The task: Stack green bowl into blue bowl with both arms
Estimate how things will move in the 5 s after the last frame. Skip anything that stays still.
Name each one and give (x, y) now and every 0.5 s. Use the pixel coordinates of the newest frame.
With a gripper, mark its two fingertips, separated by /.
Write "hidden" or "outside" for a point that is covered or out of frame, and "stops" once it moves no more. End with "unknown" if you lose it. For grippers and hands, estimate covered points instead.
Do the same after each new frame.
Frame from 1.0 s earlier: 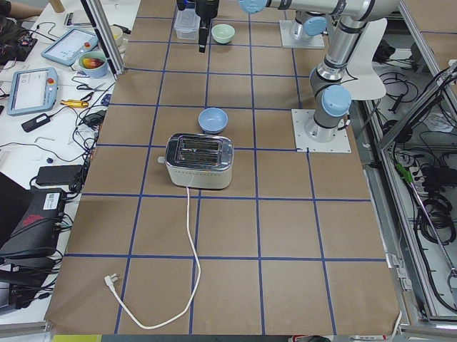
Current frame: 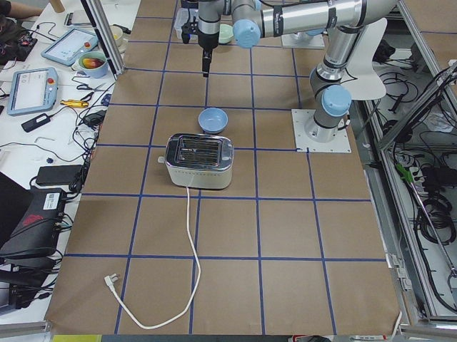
blue bowl: (213, 120) (213, 120) (210, 115) (206, 109) (202, 93) (207, 72) (214, 71) stops
green bowl: (223, 33) (223, 33) (223, 33) (223, 33) (223, 33) hidden hidden hidden (223, 33) (220, 39) (214, 50)
black robot gripper: (206, 77)/(206, 72) (221, 111)/(222, 106) (217, 109)/(218, 105) (210, 103)/(211, 99) (203, 88)/(204, 84) (206, 67)/(207, 62) (213, 67)/(214, 63) (211, 68)/(213, 63) (205, 70)/(207, 65) (203, 67)/(207, 63) (203, 62)/(211, 58)

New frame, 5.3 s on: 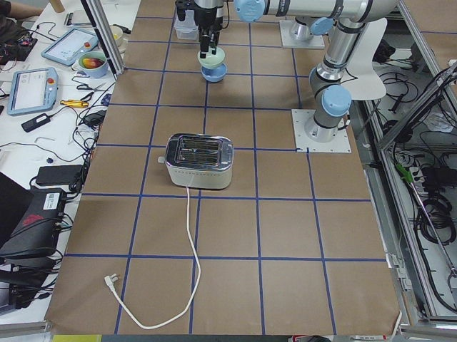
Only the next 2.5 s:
green bowl: (211, 57) (213, 67) stops

